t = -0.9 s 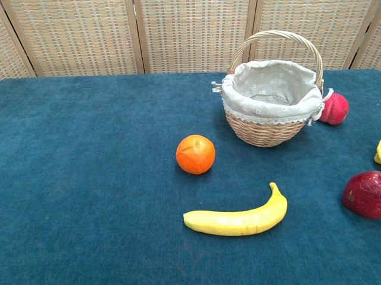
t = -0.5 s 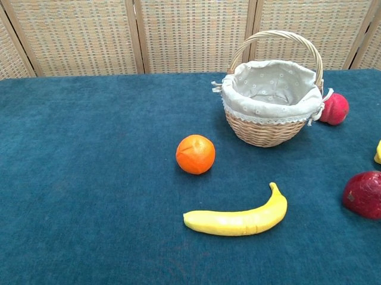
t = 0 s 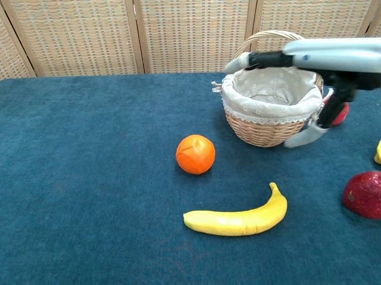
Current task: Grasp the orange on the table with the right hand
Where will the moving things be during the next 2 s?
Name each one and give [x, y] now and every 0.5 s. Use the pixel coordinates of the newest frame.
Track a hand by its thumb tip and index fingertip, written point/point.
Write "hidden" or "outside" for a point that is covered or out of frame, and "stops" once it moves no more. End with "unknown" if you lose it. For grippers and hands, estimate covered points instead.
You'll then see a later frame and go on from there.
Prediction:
orange: [195, 154] [195, 154] [200, 156] [231, 64] [262, 76]
right robot hand: [286, 144]/[225, 71] [195, 175]/[147, 123] [200, 179]/[174, 152] [225, 88]/[207, 62] [265, 87]/[235, 52]

